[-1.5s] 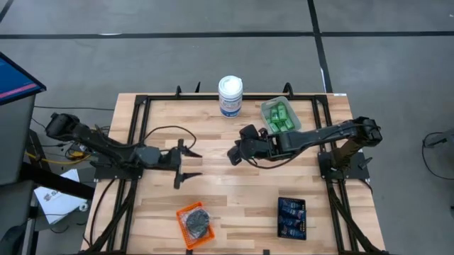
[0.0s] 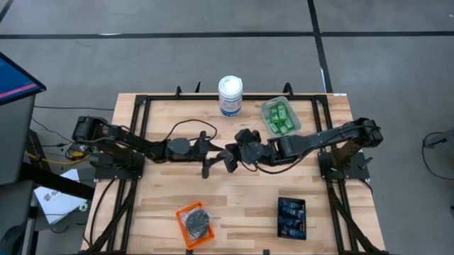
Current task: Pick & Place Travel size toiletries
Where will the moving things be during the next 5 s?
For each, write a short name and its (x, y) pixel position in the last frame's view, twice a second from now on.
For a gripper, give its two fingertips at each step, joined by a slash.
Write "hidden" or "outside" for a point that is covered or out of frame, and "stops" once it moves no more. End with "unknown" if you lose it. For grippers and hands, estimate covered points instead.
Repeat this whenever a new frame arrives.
bagged steel scrubber: (225, 154) (218, 168) (212, 181) (193, 216) (191, 224) (193, 224) (192, 224) (193, 225) stops
robot's left gripper: (225, 150)/(226, 158) (226, 156)/(226, 157) (211, 173)/(211, 174) (176, 216)/(175, 217) (181, 222)/(180, 223) (181, 222)/(180, 223) (184, 220)/(183, 221) (185, 222)/(183, 223) (185, 222)/(182, 225) (188, 219)/(180, 226) (192, 214)/(185, 221)
robot's right gripper: (226, 146)/(226, 146) (226, 146)/(226, 146) (228, 148)/(231, 144) (231, 154)/(234, 150) stops

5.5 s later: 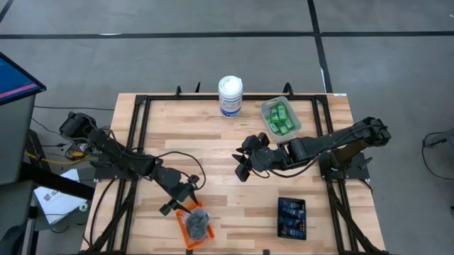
robot's left gripper: (198, 206)/(191, 214) (193, 187)/(187, 197) (171, 157)/(169, 163) (160, 152)/(160, 152) (166, 159)/(166, 159) (172, 167)/(172, 167) stops
robot's right gripper: (233, 156)/(236, 151) (233, 155)/(236, 151) (250, 139)/(252, 133) (272, 148)/(274, 142) (281, 147)/(281, 144) (284, 150)/(284, 148) stops

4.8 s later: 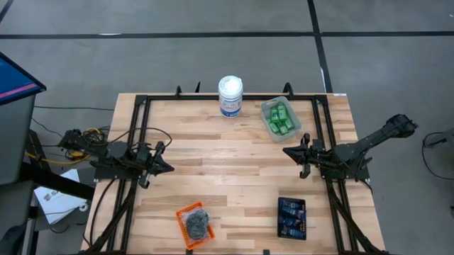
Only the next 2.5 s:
robot's left gripper: (173, 169)/(173, 169) (176, 157)/(176, 157) (178, 147)/(178, 147) stops

